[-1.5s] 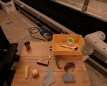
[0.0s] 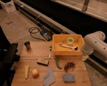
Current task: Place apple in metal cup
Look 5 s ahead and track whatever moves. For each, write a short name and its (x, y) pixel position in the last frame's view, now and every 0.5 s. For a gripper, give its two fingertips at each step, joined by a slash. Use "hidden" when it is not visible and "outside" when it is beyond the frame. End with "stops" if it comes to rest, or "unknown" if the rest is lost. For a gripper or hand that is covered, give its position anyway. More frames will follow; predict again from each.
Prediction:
robot's right gripper: (83, 61)/(80, 51) (83, 61)/(80, 51) (83, 60)/(80, 50) (73, 58)/(69, 48) (70, 58)/(66, 48) (68, 57)/(63, 48) (57, 58)/(51, 49) (49, 61)/(42, 53) (48, 62)/(41, 54) (43, 68)/(34, 61) (38, 74)/(29, 69)

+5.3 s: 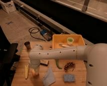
apple: (35, 73) (35, 73) (35, 73) (35, 73) (34, 72) (33, 67) (34, 57) (35, 55) (35, 51) (31, 42) (27, 39)
robot's right gripper: (38, 75)/(28, 69) (37, 75)/(28, 70) (38, 75)/(30, 69) (38, 76)/(30, 71) (36, 75)/(32, 73) (33, 70)/(32, 69) (34, 59)/(33, 58) (34, 57)/(34, 57) (35, 53)/(34, 53) (32, 44)/(31, 44) (27, 41)/(27, 40)

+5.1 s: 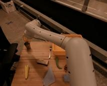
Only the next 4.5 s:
apple: (26, 39) (27, 38) (27, 39) (26, 39) (25, 39) (26, 41) (25, 41) (26, 43) stops
robot's right gripper: (27, 41)/(26, 40) (28, 41)/(28, 40) (32, 40)/(31, 40) (28, 39)/(27, 39) (26, 41)/(25, 41) (26, 44)/(24, 41) (28, 47)/(22, 39) (28, 47)/(22, 39) (29, 46)/(23, 38) (30, 45)/(25, 36)

